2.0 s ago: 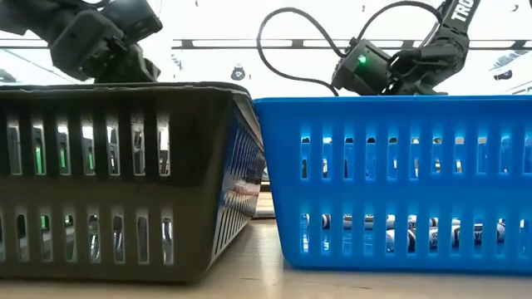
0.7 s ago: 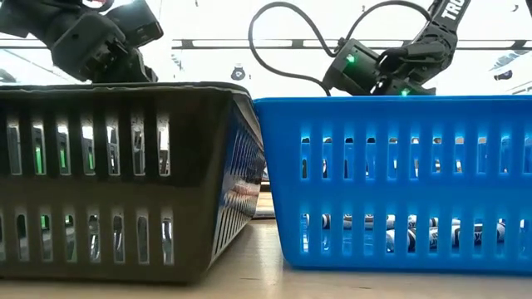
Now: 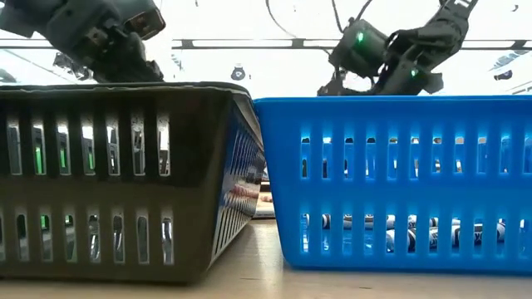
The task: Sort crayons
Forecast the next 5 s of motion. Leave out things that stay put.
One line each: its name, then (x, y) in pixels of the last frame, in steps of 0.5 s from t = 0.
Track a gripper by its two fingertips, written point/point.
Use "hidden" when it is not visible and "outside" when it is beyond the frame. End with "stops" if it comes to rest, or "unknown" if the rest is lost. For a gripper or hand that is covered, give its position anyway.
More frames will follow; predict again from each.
white crayon: hidden hidden (385, 71) (449, 239) (447, 240) stops
robot's left gripper: (183, 107)/(178, 101) (190, 98)/(185, 93) (191, 97)/(187, 92) (201, 80)/(198, 72) (197, 78)/(193, 66) (192, 78)/(187, 63) (191, 80)/(187, 65) (191, 80)/(187, 65) (191, 80)/(187, 65) (191, 80)/(187, 65) (180, 99)/(176, 87)
robot's right gripper: (316, 178)/(316, 178) (313, 120)/(312, 123) (381, 67)/(375, 75) (405, 126)/(390, 146) (338, 136)/(336, 145) (333, 176)/(334, 175) (324, 183)/(326, 181) (323, 190)/(326, 187) (326, 192)/(328, 188) (340, 200)/(341, 197) (342, 201)/(342, 201)

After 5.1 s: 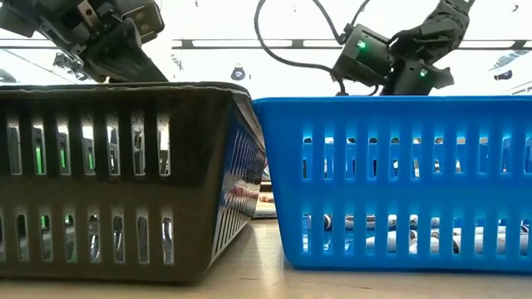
white crayon: hidden hidden (352, 81) (366, 82) (377, 182) (381, 226) stops
robot's left gripper: (178, 103)/(172, 92) (183, 100)/(177, 92) (187, 101)/(182, 97) (189, 100)/(184, 97) (191, 96)/(186, 93) (191, 96)/(186, 93) (191, 96)/(186, 93) (204, 75)/(199, 73) (213, 70)/(211, 65) (213, 69)/(211, 64) (189, 96)/(180, 88)
robot's right gripper: (342, 199)/(342, 199) (341, 177)/(340, 177) (352, 116)/(349, 119) (418, 84)/(413, 91) (413, 76)/(405, 88) (360, 95)/(353, 110) (311, 145)/(309, 148) (308, 171)/(309, 170) (305, 186)/(307, 183) (306, 197)/(309, 195) (317, 206)/(317, 205)

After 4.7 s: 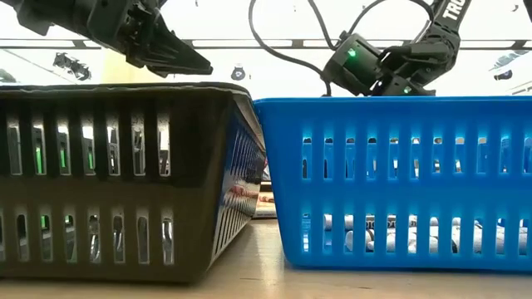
white crayon: (382, 227) (382, 227) (382, 227) (386, 227) (390, 228) (394, 228) stops
robot's left gripper: (213, 70)/(210, 66) (182, 107)/(174, 99) (193, 98)/(186, 91) (201, 86)/(196, 77) (205, 80)/(201, 72) (201, 74)/(196, 64) (199, 74)/(194, 63) (198, 77)/(192, 66) (201, 76)/(197, 65) (201, 77)/(196, 67) (182, 103)/(175, 94)
robot's right gripper: (308, 199)/(311, 198) (317, 201)/(317, 201) (310, 163)/(309, 165) (339, 90)/(335, 96) (378, 103)/(370, 114) (353, 97)/(345, 117) (301, 149)/(303, 151) (292, 178)/(297, 176) (285, 188)/(291, 187) (296, 196)/(302, 195) (311, 204)/(312, 203)

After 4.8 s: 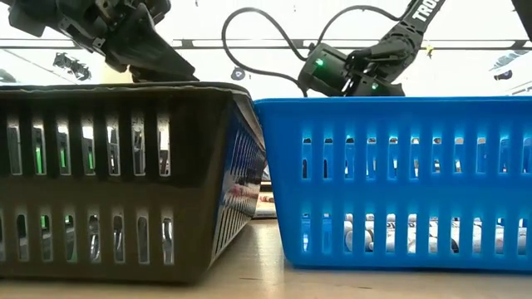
robot's left gripper: (198, 82)/(193, 72) (184, 98)/(178, 88) (196, 82)/(190, 73) (210, 57)/(206, 46) (204, 62)/(200, 48) (203, 64)/(199, 50) (209, 53)/(203, 44) (205, 60)/(199, 50) (203, 89)/(197, 82) (222, 136)/(218, 132) (248, 152)/(244, 149)
robot's right gripper: (303, 200)/(307, 199) (315, 204)/(315, 204) (309, 162)/(309, 163) (332, 92)/(330, 97) (406, 38)/(400, 47) (386, 83)/(379, 93) (358, 86)/(346, 105) (287, 125)/(285, 128) (282, 160)/(282, 160) (290, 172)/(292, 171) (300, 149)/(301, 151)

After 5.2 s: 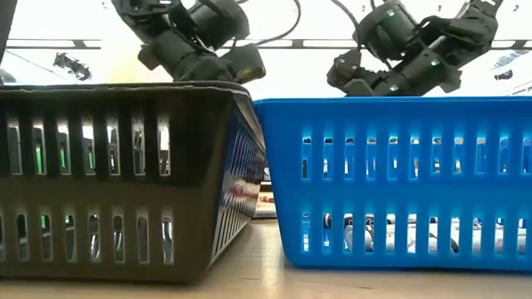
red crayon: (269, 199) (269, 199) (269, 199) (269, 199) (269, 199) (267, 194) (253, 169) (229, 122) (209, 84) hidden hidden
robot's left gripper: (264, 155)/(261, 152) (280, 180)/(276, 182) (278, 189)/(274, 191) (278, 188)/(273, 192) (273, 205)/(268, 208) (266, 211)/(265, 212) (234, 169)/(234, 169) (226, 85)/(225, 85) (159, 103)/(158, 102) (179, 131)/(158, 109) (265, 121)/(259, 116)
robot's right gripper: (308, 148)/(309, 149) (320, 151)/(321, 153) (314, 139)/(316, 141) (314, 138)/(315, 141) (313, 134)/(314, 137) (318, 145)/(320, 147) stops

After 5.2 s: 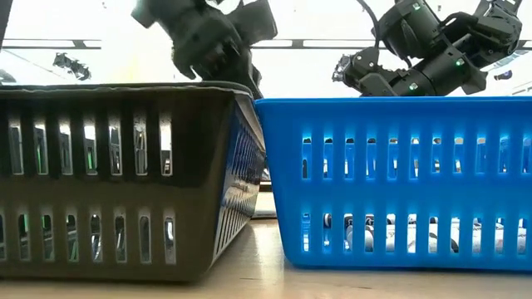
robot's left gripper: (275, 126)/(272, 124) (293, 144)/(293, 146) (297, 177)/(298, 183) (311, 178)/(311, 181) (309, 198)/(308, 201) (305, 203)/(305, 204) (291, 199)/(291, 199) (286, 164)/(286, 164) (290, 132)/(289, 132) (306, 84)/(306, 83) (370, 75)/(371, 73)
robot's right gripper: (321, 148)/(323, 150) (330, 167)/(332, 167) (335, 174)/(337, 174) (335, 176)/(337, 175) (336, 177)/(338, 177) (337, 178)/(339, 177) (344, 152)/(347, 152) (357, 152)/(361, 150) stops

